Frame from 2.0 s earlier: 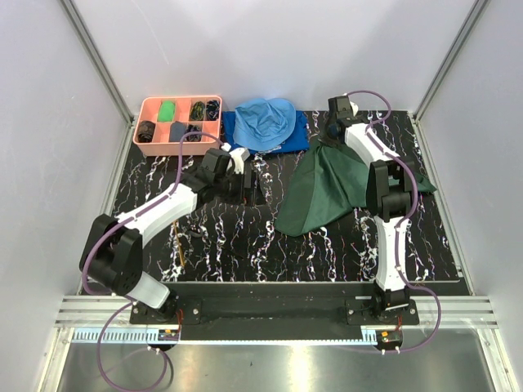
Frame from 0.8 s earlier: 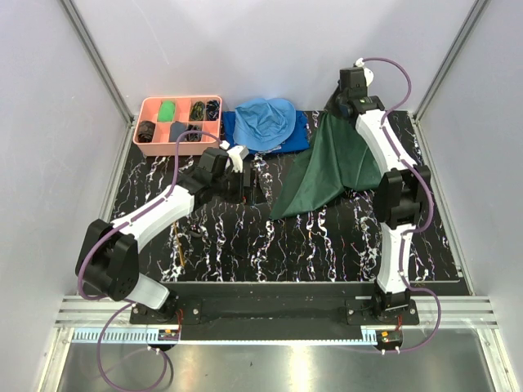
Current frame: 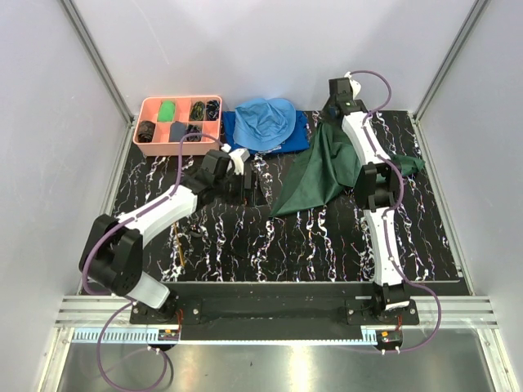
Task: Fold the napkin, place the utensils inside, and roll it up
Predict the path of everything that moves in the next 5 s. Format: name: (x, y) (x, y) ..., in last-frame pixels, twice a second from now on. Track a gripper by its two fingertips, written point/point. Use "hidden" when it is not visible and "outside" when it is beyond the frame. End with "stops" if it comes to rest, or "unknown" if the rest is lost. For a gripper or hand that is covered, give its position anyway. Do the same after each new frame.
dark green napkin: (334, 170) (334, 169) (334, 169) (334, 169) (335, 169) (336, 168) (337, 167) (338, 166) (336, 169) (332, 181) (332, 198)
robot's left gripper: (245, 201)/(266, 203) (255, 208)/(275, 209) (262, 216)/(280, 217) (275, 218)/(280, 218) (264, 225)/(264, 225) (260, 222)/(277, 222) (276, 221)/(292, 222) (286, 220)/(293, 220) (284, 220)/(284, 220) (266, 234)/(266, 234) (266, 258)/(269, 259)
robot's right gripper: (325, 119)/(325, 119) (336, 127)/(350, 135) (389, 163)/(400, 177) (389, 166)/(399, 180) (397, 176)/(407, 189) (404, 177)/(414, 189) (409, 165)/(416, 175) (409, 165)/(413, 171) (409, 167)/(409, 167) (409, 168)/(409, 168) (410, 184)/(410, 184)

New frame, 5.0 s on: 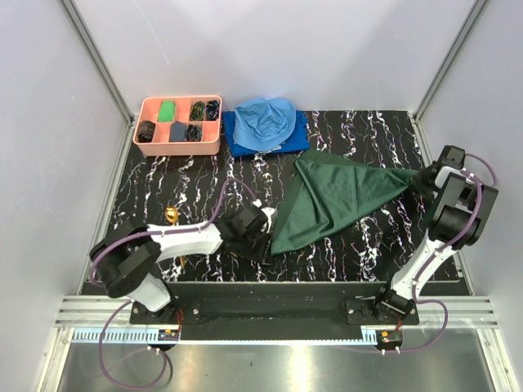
robot's left gripper: (264, 259)/(270, 261) (251, 245)/(270, 250) (270, 241)/(283, 244) (272, 247)/(283, 249) (274, 252)/(282, 253) (273, 254)/(279, 255) (274, 255)/(277, 255) (274, 257)/(274, 257) (271, 255)/(271, 255) (267, 253)/(267, 253) (263, 250)/(263, 250)
robot's right gripper: (410, 185)/(411, 187) (386, 162)/(397, 173) (294, 153)/(309, 153) (291, 154)/(306, 154) (284, 166)/(297, 170) (287, 164)/(296, 167) (287, 162)/(291, 164) (294, 165)/(294, 165) (320, 155)/(320, 155) (319, 153)/(319, 153) (317, 151)/(317, 151)

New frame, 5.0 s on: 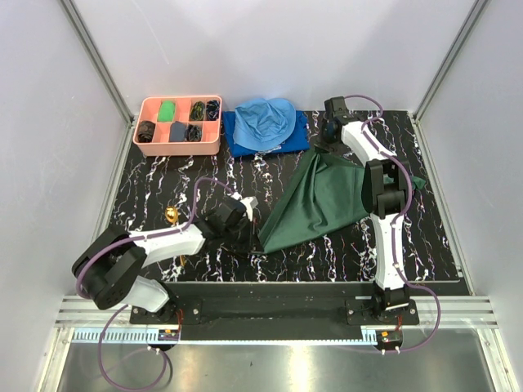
robot's left gripper: (263, 250)/(263, 250) (259, 246)/(259, 246) (257, 242)/(257, 242) (241, 240)/(257, 238) (268, 218)/(286, 220) (268, 228)/(284, 229) (266, 229)/(281, 229) (266, 229)/(281, 229) (265, 228)/(280, 228) (265, 229)/(280, 229) (259, 217)/(278, 218)
robot's right gripper: (317, 151)/(317, 151) (315, 149)/(315, 149) (314, 148)/(314, 148) (304, 139)/(318, 144) (389, 162)/(409, 177) (413, 187)/(425, 206) (417, 188)/(423, 199) (418, 193)/(419, 194) (427, 186)/(427, 186) (429, 187)/(442, 198) (380, 162)/(396, 171)

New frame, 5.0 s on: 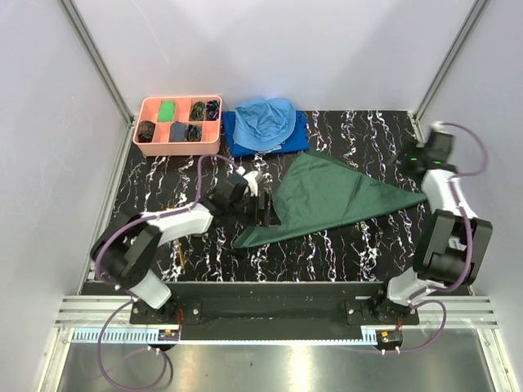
black spoon: (212, 243) (212, 243) (212, 243) (212, 243) (215, 243) (237, 239) (282, 221) (312, 210) (323, 209) stops
robot's left gripper: (260, 220)/(279, 221) (157, 173)/(182, 163) (145, 194)/(169, 181) (145, 192)/(169, 178) (146, 192)/(169, 179) (145, 192)/(168, 179) (148, 191)/(171, 177) (155, 191)/(177, 179) stops
robot's right gripper: (389, 162)/(405, 172) (267, 193)/(281, 189) (207, 236)/(215, 226) (211, 244)/(216, 233) (207, 238)/(207, 238) (211, 226)/(211, 226) (297, 192)/(297, 192) (315, 203)/(315, 203) (331, 207)/(331, 207) (332, 209)/(332, 209) (325, 197)/(338, 212)

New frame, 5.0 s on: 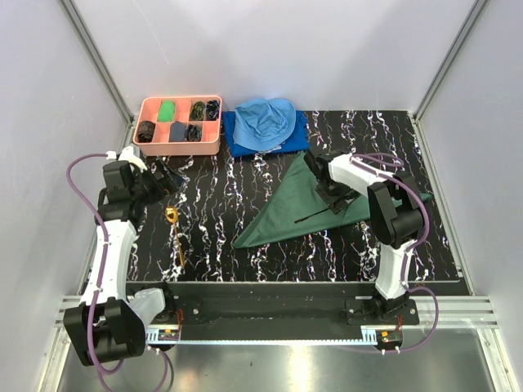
gold spoon: (176, 234) (176, 234) (176, 234) (176, 234) (184, 232) (212, 222) (278, 212) (306, 214) (323, 219) (328, 219) (328, 217)
robot's left gripper: (159, 191)/(182, 179) (146, 215)/(166, 201) (157, 228)/(174, 218) (168, 229)/(178, 226) (181, 223)/(181, 223) (214, 216)/(214, 216) (289, 199)/(289, 199) (327, 213)/(327, 213) (334, 217)/(334, 217) (334, 217)/(334, 217) (331, 207)/(340, 223)
robot's right gripper: (325, 197)/(338, 212) (315, 162)/(336, 175) (308, 153)/(330, 160) (303, 148)/(324, 155) (304, 145)/(326, 152) (306, 151)/(327, 158) (341, 144)/(366, 154) (355, 139)/(381, 150) (353, 142)/(379, 153) (351, 145)/(377, 155) (357, 152)/(383, 164)

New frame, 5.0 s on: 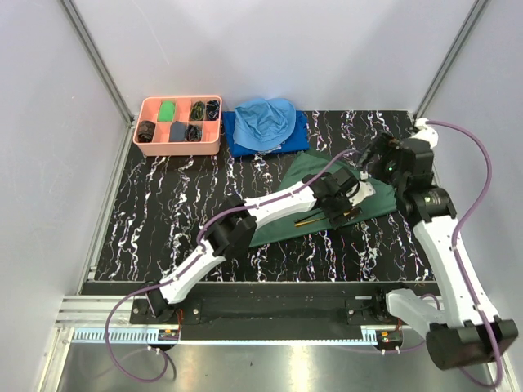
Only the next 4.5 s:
dark green napkin: (325, 200) (325, 200) (325, 200) (325, 200) (325, 200) (325, 200) (324, 200) (320, 200) (312, 200) (306, 201)
robot's left gripper: (330, 206)/(340, 224) (252, 169)/(274, 184) (217, 190)/(240, 201) (222, 192)/(245, 202) (223, 193)/(245, 203) stops
robot's right gripper: (361, 153)/(386, 166) (397, 174)/(413, 193) (410, 197)/(417, 207) (423, 191)/(430, 201) (422, 196)/(428, 205) (423, 198)/(426, 202) (421, 197)/(421, 197) (395, 160)/(395, 160) (342, 175)/(342, 175) (318, 187)/(318, 187)

